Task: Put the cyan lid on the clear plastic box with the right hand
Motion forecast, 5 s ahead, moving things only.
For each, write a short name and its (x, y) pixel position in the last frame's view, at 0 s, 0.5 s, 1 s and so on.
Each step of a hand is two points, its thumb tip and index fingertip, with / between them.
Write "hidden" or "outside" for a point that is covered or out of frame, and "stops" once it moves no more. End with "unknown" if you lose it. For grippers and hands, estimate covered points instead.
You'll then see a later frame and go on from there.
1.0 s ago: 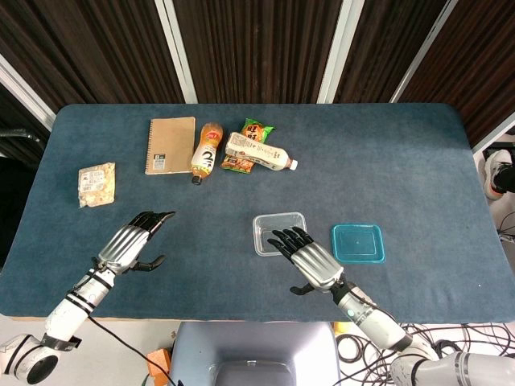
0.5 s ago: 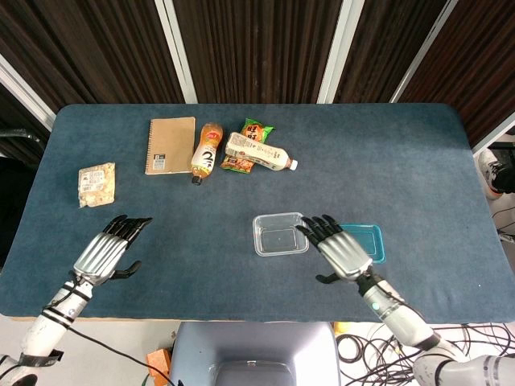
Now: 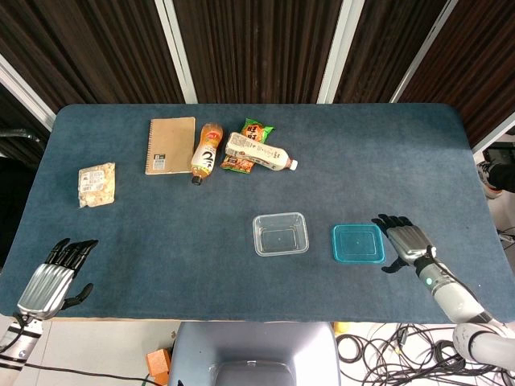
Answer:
cyan lid: (358, 243) (358, 243) (358, 243) (358, 243) (357, 238) (338, 230) (303, 227) (284, 233) (280, 234) stops
left hand: (91, 284)/(98, 240) (83, 292)/(88, 249) (80, 289)/(85, 247) (80, 290)/(85, 247) (77, 290)/(82, 247) (74, 291)/(78, 247) (72, 290)/(75, 246) stops
right hand: (381, 269)/(372, 220) (371, 265)/(360, 220) (362, 265)/(351, 220) (360, 264)/(351, 220) (358, 259)/(350, 214) (339, 251)/(330, 205) (306, 250)/(294, 202) (289, 255)/(275, 209) stops

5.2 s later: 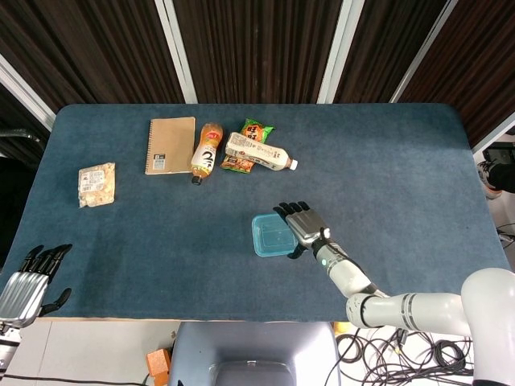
left hand: (70, 289)/(72, 244) (70, 289)/(73, 245) (70, 289)/(73, 245) (66, 289)/(70, 245) (64, 288)/(67, 244) (60, 287)/(63, 244) (59, 287)/(62, 245) (61, 287)/(63, 246) stops
right hand: (287, 256)/(274, 208) (302, 243)/(288, 216) (300, 234)/(291, 220) (294, 233)/(287, 221) (285, 231)/(276, 219) (272, 234)/(263, 221) (272, 236)/(263, 223) (277, 242)/(265, 229) (284, 253)/(270, 241) (285, 257)/(272, 246) (285, 259)/(271, 247)

